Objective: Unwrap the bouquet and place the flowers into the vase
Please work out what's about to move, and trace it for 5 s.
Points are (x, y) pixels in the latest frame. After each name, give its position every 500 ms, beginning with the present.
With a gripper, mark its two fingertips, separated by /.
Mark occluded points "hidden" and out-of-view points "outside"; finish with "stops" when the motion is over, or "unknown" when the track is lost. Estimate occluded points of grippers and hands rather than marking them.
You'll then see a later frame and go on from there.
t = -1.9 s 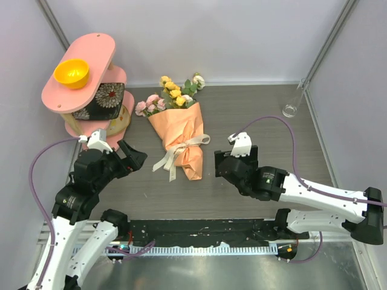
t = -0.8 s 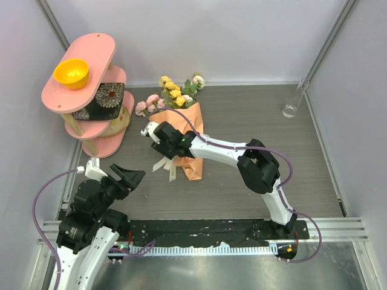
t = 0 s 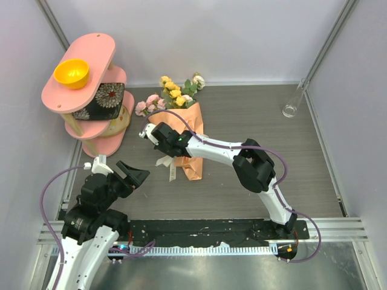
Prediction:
orange wrapping paper: (181, 135) (181, 137) (181, 137) (181, 137) (181, 137) (181, 137) (181, 137) (181, 137) (184, 136) (201, 138) (202, 139)
cream ribbon: (178, 152) (175, 153) (175, 153) (177, 151) (178, 149) (182, 148) (187, 147) (192, 147) (199, 139) (212, 142) (207, 144)
pink flower stem: (161, 120) (161, 120) (161, 120) (161, 120) (161, 120) (161, 120) (161, 120) (161, 120) (162, 121) (175, 127) (175, 127)
yellow flower stem: (177, 105) (177, 105) (177, 105) (177, 105) (177, 105) (177, 105) (177, 105) (177, 105) (178, 106) (187, 110) (187, 110)
robot's left gripper: (137, 180)/(148, 171) (150, 177)/(161, 167) (151, 175)/(162, 166) (151, 175)/(162, 166) (161, 169)/(168, 163) (166, 165)/(169, 162) (165, 164)/(169, 161) (161, 161)/(167, 156) (162, 174)/(167, 170) (168, 174)/(179, 172) (191, 159)/(197, 158)
robot's right gripper: (170, 149)/(170, 148) (169, 144)/(170, 143) (169, 144)/(169, 143) (169, 143)/(169, 143) (172, 130)/(173, 130) (173, 122)/(173, 122) (200, 98)/(200, 98) (243, 112)/(243, 112) (246, 95)/(246, 95) (238, 90)/(238, 90) (218, 92)/(219, 92)

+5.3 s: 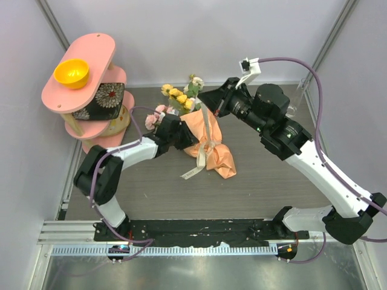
orange wrapping paper: (203, 139) (197, 144) (196, 144) (194, 144) (194, 144) (193, 143) stops
cream ribbon: (205, 146) (196, 143) (202, 144) (203, 149) (203, 150) (203, 148) (203, 147) (203, 147) (203, 147) (202, 147) (194, 153)
robot's left gripper: (194, 144)/(198, 141) (181, 150)/(185, 147) (171, 146)/(183, 142) (171, 162)/(182, 158) (171, 168)/(180, 164) (170, 169)/(180, 164) (170, 170)/(179, 165) (169, 171)/(179, 166) (168, 172)/(178, 167) (168, 172)/(178, 167) (162, 162)/(174, 158)
robot's right gripper: (199, 95)/(199, 95) (193, 88)/(193, 88) (242, 103)/(244, 103) (215, 152)/(226, 152) (197, 162)/(205, 162) (199, 157)/(208, 158) (193, 153)/(201, 155) (192, 150)/(198, 152) (195, 151)/(201, 153) (199, 150)/(199, 150) (177, 158)/(177, 158)

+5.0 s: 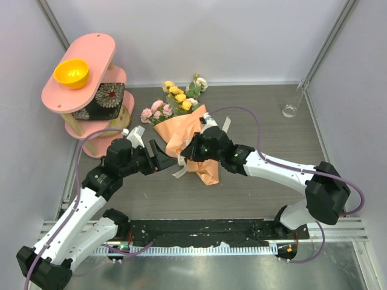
cream ribbon: (195, 152) (186, 160) (176, 167) (176, 167) (176, 167) (183, 162) stops
robot's left gripper: (164, 164)/(175, 160) (141, 147)/(155, 145) (169, 165)/(178, 161) (170, 179)/(180, 173) (165, 182)/(174, 176) (162, 182)/(172, 176) (170, 170)/(180, 164) (196, 145)/(203, 145) (196, 147)/(203, 148) (196, 147)/(200, 148) (192, 149)/(192, 149)
robot's right gripper: (182, 154)/(182, 154) (158, 186)/(162, 184) (197, 155)/(207, 150) (182, 157)/(191, 147) (189, 152)/(192, 148) (221, 123)/(222, 122) (219, 136)/(228, 134) (213, 152)/(218, 151) (210, 157)/(213, 156) (215, 144)/(218, 144) (211, 144)/(216, 143)

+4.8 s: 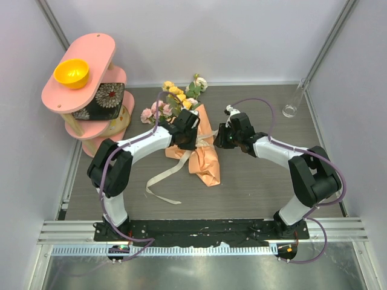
robot's left gripper: (194, 149)/(194, 149) (194, 148)/(194, 148) (189, 148)/(189, 148) (181, 156)/(191, 155) (188, 148)/(200, 147) (186, 153)/(197, 153) (185, 153)/(197, 153) (185, 154)/(186, 154) (171, 160)/(172, 160) (171, 151)/(185, 150) (179, 154)/(190, 155)
robot's right gripper: (214, 144)/(218, 143) (202, 144)/(207, 143) (208, 143)/(208, 143) (210, 142)/(210, 142) (208, 151)/(208, 151) (207, 147)/(214, 146) (201, 150)/(209, 148) (213, 144)/(213, 144) (227, 148)/(227, 148) (201, 150)/(207, 148) (197, 152)/(202, 153)

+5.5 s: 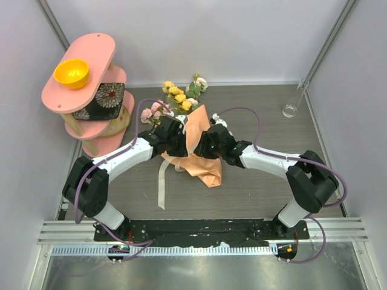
orange wrapping paper: (193, 141) (192, 142) (192, 142) (191, 141) (189, 140) (190, 142) (163, 141) (140, 147) (135, 153) (137, 157) (142, 163)
cream ribbon: (177, 162) (177, 162) (177, 162) (194, 152) (192, 149) (179, 154) (142, 153) (82, 177) (79, 188) (101, 189) (101, 191)
pink flower stem: (168, 124) (168, 124) (168, 124) (168, 124) (166, 123) (167, 123) (154, 119) (146, 118) stops
yellow flower stem: (183, 109) (183, 109) (183, 109) (183, 109) (181, 109) (182, 110) (174, 112) (165, 117) stops
white flower stem: (196, 102) (196, 102) (196, 102) (196, 102) (195, 102) (196, 103) (193, 110) (187, 122) (185, 126) stops
robot's left gripper: (186, 154)/(187, 154) (187, 157)/(188, 157) (180, 156)/(180, 156) (161, 162)/(162, 162) (147, 161)/(147, 161) (147, 154)/(147, 153) (112, 132)/(112, 132) (33, 124)/(34, 124) (79, 120)/(80, 120) (90, 131)/(90, 130) (88, 136)/(89, 136)
robot's right gripper: (195, 152)/(201, 153) (194, 153)/(199, 154) (203, 152)/(203, 152) (227, 144)/(227, 144) (233, 143)/(235, 144) (204, 152)/(213, 149) (195, 170)/(200, 169) (195, 172)/(200, 171) (179, 168)/(186, 166) (169, 166)/(177, 167) (177, 168)/(185, 174)

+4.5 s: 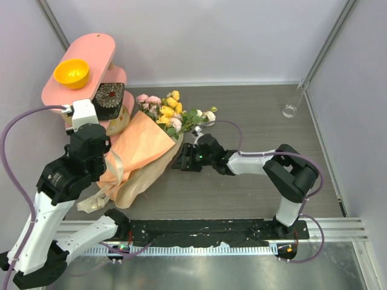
orange wrapping paper: (137, 158) (142, 164) (150, 168) (186, 162) (200, 161) (207, 161) (212, 161) (212, 161) (212, 163) (200, 164) (195, 166)
cream ribbon: (103, 189) (101, 191) (100, 192) (107, 195) (111, 195) (115, 195) stops
pink flower stem: (144, 118) (144, 118) (145, 119) (156, 121) (162, 123) (168, 124) (171, 125) stops
yellow flower stem: (162, 119) (162, 119) (163, 119) (176, 115) (182, 114) (186, 115) stops
white flower stem: (185, 126) (185, 126) (186, 125) (199, 115) (204, 113) (208, 113) stops
robot's left gripper: (90, 131)/(91, 131) (87, 136)/(88, 136) (71, 140)/(71, 140) (81, 137)/(82, 137) (79, 149)/(89, 147) (75, 158)/(100, 146) (113, 148)/(136, 142) (119, 147)/(141, 142) (117, 146)/(138, 141) (113, 146)/(135, 140) (143, 150)/(163, 147)
robot's right gripper: (172, 167)/(181, 169) (176, 168)/(184, 174) (180, 175)/(181, 175) (217, 148)/(217, 148) (241, 137)/(247, 138) (214, 140)/(227, 140) (228, 140)/(243, 141) (201, 157)/(212, 158) (158, 182)/(166, 175) (172, 195)/(179, 185) (202, 205)/(210, 199)

